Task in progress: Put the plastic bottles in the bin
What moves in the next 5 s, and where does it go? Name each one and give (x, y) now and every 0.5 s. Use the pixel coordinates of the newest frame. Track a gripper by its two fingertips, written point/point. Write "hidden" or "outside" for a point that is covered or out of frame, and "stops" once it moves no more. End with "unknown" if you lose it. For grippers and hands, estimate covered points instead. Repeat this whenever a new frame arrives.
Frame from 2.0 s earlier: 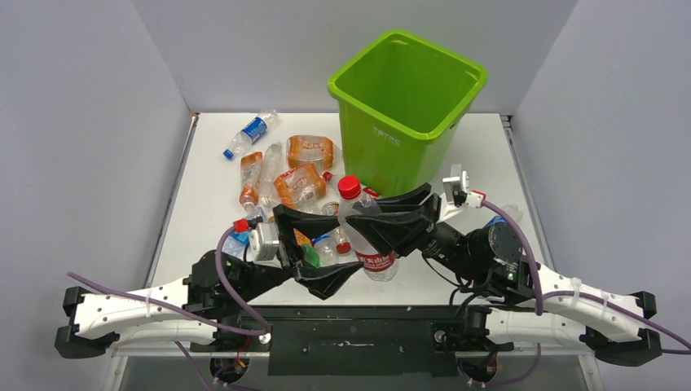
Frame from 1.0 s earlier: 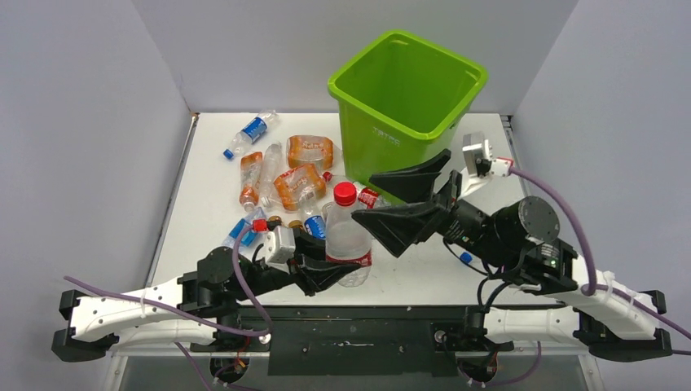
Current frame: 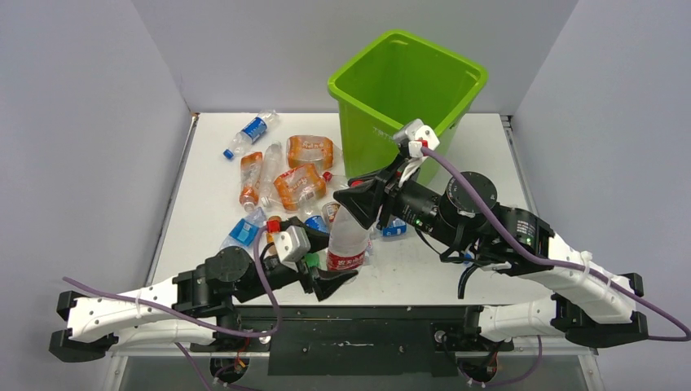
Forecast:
large clear bottle with red label and red cap: (349, 231) (370, 170) (418, 60) (462, 29) (466, 42) hidden hidden hidden hidden hidden hidden
robot's left gripper: (342, 237)/(356, 268) (266, 200)/(300, 223) (246, 205)/(282, 219) (250, 209)/(285, 225) (245, 212)/(280, 227) (245, 212)/(280, 228) (249, 213)/(285, 230) (264, 216)/(301, 237) (265, 215)/(301, 236) (273, 218)/(308, 241) (276, 219)/(310, 243)
robot's right gripper: (337, 191)/(348, 181) (376, 124)/(392, 118) outside outside outside/(510, 5) (457, 9)/(490, 27) (412, 94)/(447, 104) (456, 203)/(487, 221) (481, 206)/(505, 233) (497, 218)/(516, 244) (484, 222)/(503, 248)

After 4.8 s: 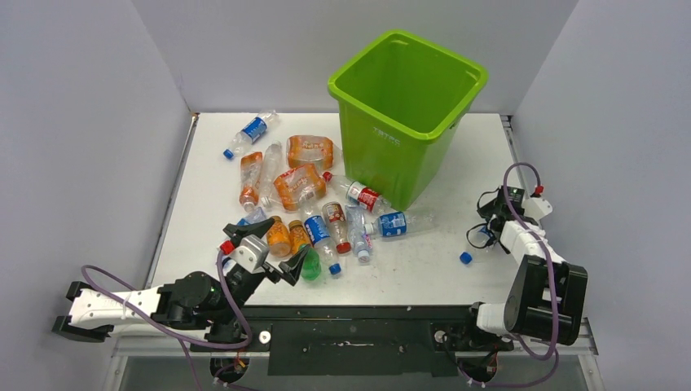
large Pepsi bottle with blue cap: (492, 232) (491, 229) (502, 182) (483, 180) (481, 189) (480, 191) (477, 191) (460, 188) (390, 173) (369, 230) (367, 243)
robot's left gripper: (276, 219)/(310, 243) (275, 219)/(310, 243) (279, 216)/(312, 243) (370, 253)/(385, 299) (397, 215)/(415, 258) (438, 231)/(448, 276) (453, 245)/(456, 255) (436, 236)/(440, 250) (373, 210)/(380, 223) (316, 213)/(319, 223) (318, 212)/(316, 218)
robot's right gripper: (489, 218)/(508, 243) (487, 223)/(496, 237) (490, 174)/(501, 183) (457, 175)/(462, 167) (466, 199)/(463, 182) (465, 202)/(461, 185) (461, 203)/(458, 186) (458, 204)/(456, 174) (449, 181)/(454, 154) (406, 152)/(417, 135) (369, 212)/(387, 191)

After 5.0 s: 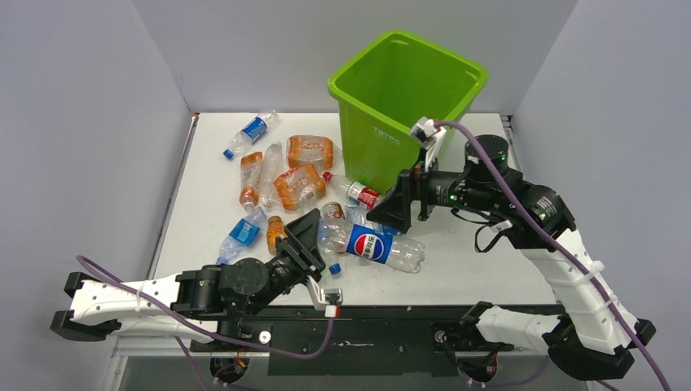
large Pepsi bottle with blue cap: (367, 244) (367, 253) (366, 251) (373, 230) (455, 114) (424, 51) (445, 39) (425, 103) (404, 112) (394, 114) (394, 114)
robot's left gripper: (318, 212)/(317, 219) (320, 216)/(318, 222) (319, 216)/(317, 222) (313, 202)/(319, 225) (303, 209)/(324, 236) (275, 193)/(311, 216) (285, 195)/(319, 219) (289, 197)/(322, 222) (292, 198)/(324, 224) (290, 200)/(322, 224) (266, 193)/(305, 211)
robot's right gripper: (368, 215)/(385, 193) (331, 259)/(353, 229) (344, 257)/(360, 235) (353, 237)/(364, 221) (424, 114)/(443, 103) (416, 13)/(442, 17) outside/(469, 6) (426, 12)/(462, 24) (403, 43)/(438, 53) (415, 168)/(442, 167) (401, 228)/(425, 232)

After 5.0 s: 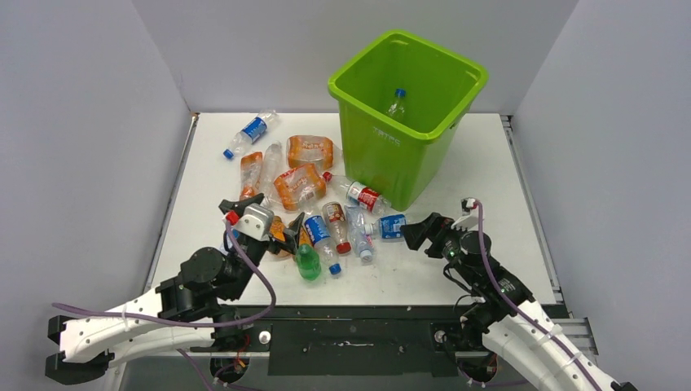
clear bottle with blue label and white cap: (403, 226) (403, 226) (403, 226) (403, 226) (403, 227) (405, 231) (416, 224) (421, 216) (406, 217) (399, 216) (400, 214)
robot's left gripper: (266, 194)/(304, 212) (274, 205)/(310, 223) (277, 207)/(313, 226) (280, 207)/(315, 227) (281, 207)/(315, 228) (281, 208)/(315, 228) (281, 208)/(315, 229) (281, 210)/(314, 232) (330, 224)/(348, 261) (363, 241)/(372, 281) (378, 247)/(383, 267)
robot's right gripper: (402, 228)/(425, 232) (415, 228)/(435, 244) (434, 218)/(447, 242) (424, 214)/(436, 238) (420, 208)/(431, 231) (422, 217)/(428, 231) (433, 211)/(440, 221) (438, 200)/(448, 203) (418, 202)/(424, 195) (419, 196)/(422, 186) (419, 195)/(422, 184)

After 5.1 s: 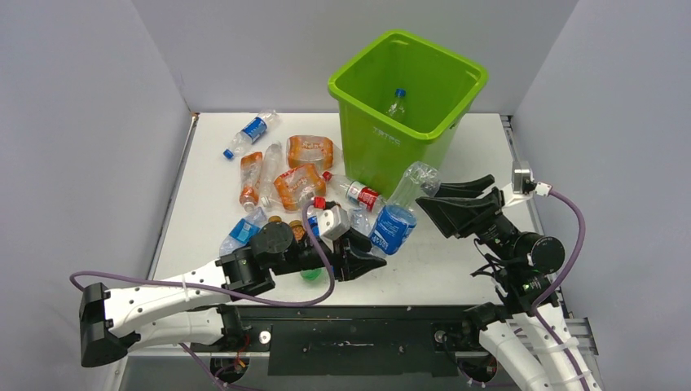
clear bottle with blue label and white cap: (401, 214) (393, 205) (378, 204) (400, 167) (478, 84) (475, 26) (457, 59) hidden hidden hidden hidden
robot's left gripper: (383, 248)/(385, 258) (370, 234)/(374, 244) (361, 232)/(365, 243) (341, 214)/(360, 250) (318, 200)/(345, 230) (311, 196)/(340, 225) (307, 193)/(338, 221) (307, 193)/(337, 220) (293, 190)/(327, 214) (270, 202)/(305, 222) (286, 238)/(318, 249)
robot's right gripper: (419, 195)/(423, 183) (410, 183)/(420, 164) (343, 200)/(359, 181) (351, 187)/(362, 178) (441, 62)/(461, 58) outside (452, 19)/(471, 27) (426, 26)/(460, 41) (405, 157)/(433, 149) (386, 232)/(408, 224) (367, 259)/(389, 247)

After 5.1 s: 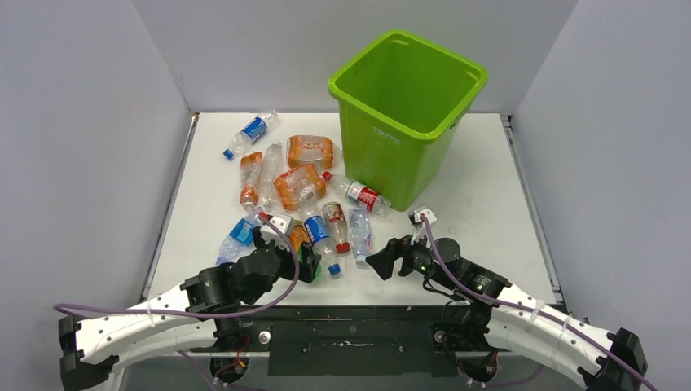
small green bottle: (309, 261) (309, 261) (315, 252) (327, 238) (334, 246) (342, 255) (346, 259) (345, 259) (345, 261) (353, 238) (368, 191)
robot's left gripper: (288, 244)/(319, 255) (291, 255)/(319, 263) (306, 254)/(317, 259) (321, 226)/(332, 241) (343, 251)/(346, 268) (347, 250)/(349, 264) (347, 250)/(348, 264) (345, 249)/(346, 264) (345, 249)/(347, 264) (342, 244)/(345, 271) (310, 213)/(327, 248)
robot's right gripper: (367, 258)/(389, 246) (369, 256)/(392, 245) (369, 256)/(391, 243) (361, 238)/(377, 218) (354, 221)/(371, 196) (349, 237)/(368, 212) (326, 253)/(344, 230) (332, 237)/(348, 222) (329, 238)/(341, 227) (332, 235)/(341, 228) (416, 103)/(430, 99)

